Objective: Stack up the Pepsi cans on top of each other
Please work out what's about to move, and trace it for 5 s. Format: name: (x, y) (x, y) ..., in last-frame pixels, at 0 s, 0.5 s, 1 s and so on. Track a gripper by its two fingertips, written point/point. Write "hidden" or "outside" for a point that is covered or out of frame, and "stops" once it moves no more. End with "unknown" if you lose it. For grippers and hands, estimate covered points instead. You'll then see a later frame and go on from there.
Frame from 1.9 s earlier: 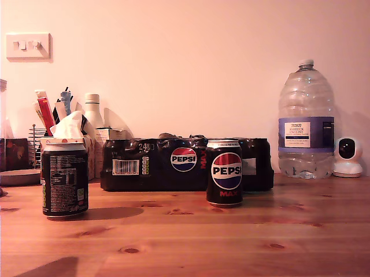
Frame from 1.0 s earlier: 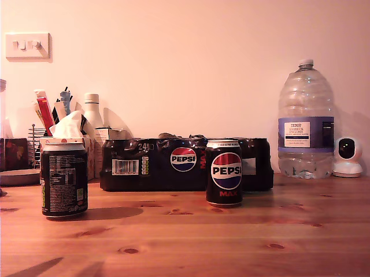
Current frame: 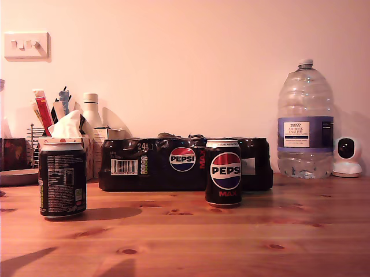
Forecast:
left gripper: outside (15, 114)/(1, 117) (39, 138)/(23, 140) (66, 152)/(46, 154) (83, 172)/(58, 171) (96, 183)/(68, 180) (101, 190)/(75, 186) (97, 196)/(79, 191) stops
right gripper: outside outside outside outside outside outside (340, 144)/(352, 147) (295, 153)/(316, 155) (262, 147)/(289, 149) (243, 146)/(278, 149) (225, 152)/(261, 154)

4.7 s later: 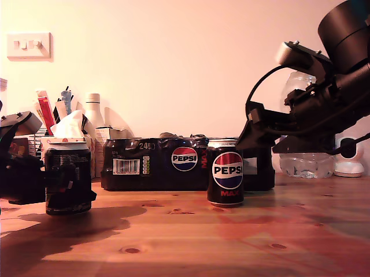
black Pepsi Max can: (224, 173) (224, 173) (224, 173) (219, 174) (202, 176) (188, 177) (187, 173) (188, 168) (191, 174) (190, 186) (188, 188)
right gripper: (236, 147)/(273, 150) (218, 155)/(253, 157) (208, 167)/(237, 167) (203, 179)/(224, 176) (185, 181)/(206, 178) (170, 183)/(193, 179) (167, 179)/(191, 176) (166, 175)/(190, 172) (169, 182)/(192, 177) (166, 193)/(190, 187) (165, 195)/(189, 189)

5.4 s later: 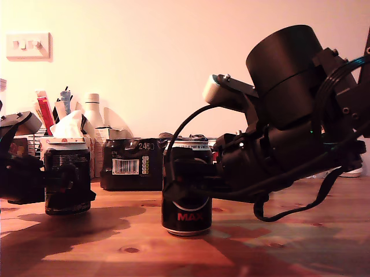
black Pepsi Max can: (68, 180) (68, 180) (68, 180) (68, 180) (69, 179) (73, 154) (91, 108) (120, 75) (146, 50) (162, 60) (173, 68)
left gripper: (95, 196)/(80, 191) (95, 196)/(80, 191) (95, 196)/(80, 191) (96, 196)/(80, 191) (97, 195)/(81, 190) (102, 173)/(85, 170) (121, 130)/(102, 132) (151, 97)/(129, 104) (178, 73)/(154, 84) (193, 84)/(171, 94) (204, 92)/(183, 101)
right gripper: (163, 195)/(188, 189) (160, 200)/(199, 190) (160, 142)/(205, 147) (190, 88)/(226, 96) (254, 88)/(274, 90) (301, 109)/(315, 111) (319, 119)/(333, 121) (311, 110)/(324, 112) (305, 101)/(316, 103) (304, 93)/(312, 99) (305, 89)/(310, 97)

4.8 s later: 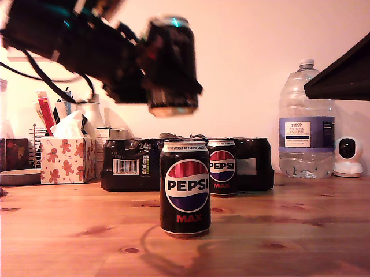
black Pepsi Max can: (171, 66) (175, 70) (180, 74) (182, 79) (184, 87) (185, 94) stops
left gripper: (202, 90)/(181, 99) (206, 94)/(185, 102) (211, 98)/(190, 106) (213, 104)/(192, 111) (215, 112)/(193, 117) (216, 120)/(194, 124) (216, 121)/(194, 125) (216, 121)/(194, 125) (218, 122)/(193, 126) (222, 112)/(189, 118) (225, 89)/(190, 99)
right gripper: (304, 88)/(309, 96) (306, 91)/(311, 99) (308, 94)/(314, 102) (309, 95)/(314, 103) (309, 95)/(314, 103) (309, 95)/(314, 103) (309, 95)/(314, 103) (309, 95)/(314, 103) (309, 96)/(315, 103) (310, 98)/(315, 106) (310, 99)/(316, 107)

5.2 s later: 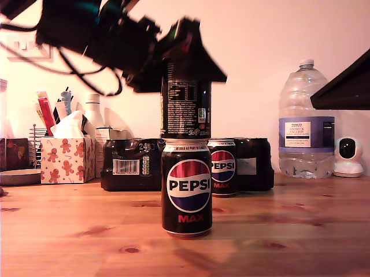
left gripper: (227, 78)/(191, 91) (229, 74)/(193, 87) (224, 36)/(188, 50) (179, 0)/(152, 2) outside outside (124, 15)/(105, 12) (122, 45)/(104, 43) (123, 78)/(108, 78) (120, 100)/(108, 102) (120, 105)/(111, 107)
right gripper: (310, 99)/(316, 107) (310, 99)/(316, 107) (310, 99)/(316, 107) (327, 85)/(331, 91) (331, 62)/(334, 69) (308, 80)/(346, 88) (281, 101)/(330, 110) (266, 120)/(310, 129) (239, 141)/(276, 148) (222, 157)/(252, 161) (209, 154)/(237, 158)

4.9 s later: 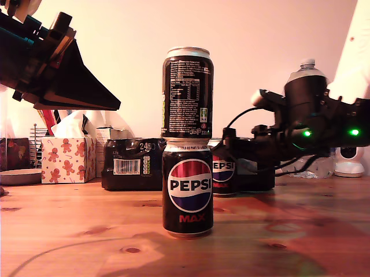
black Pepsi Max can: (221, 168) (220, 168) (222, 167) (223, 167) (225, 166) (231, 139) (238, 111) (245, 61) (238, 18) (221, 3) (201, 0)
left gripper: (120, 105)/(111, 107) (120, 105)/(112, 107) (121, 105)/(112, 107) (122, 104)/(113, 107) (123, 104)/(114, 106) (128, 105)/(120, 107) (134, 106)/(125, 109) (109, 86)/(100, 89) (92, 73)/(85, 77) stops
right gripper: (210, 152)/(239, 157) (205, 164)/(228, 164) (208, 164)/(229, 164) (210, 163)/(230, 163) (212, 162)/(230, 162) (216, 135)/(235, 136) (220, 108)/(240, 111) (225, 56)/(248, 64) (217, 8)/(242, 20) outside outside

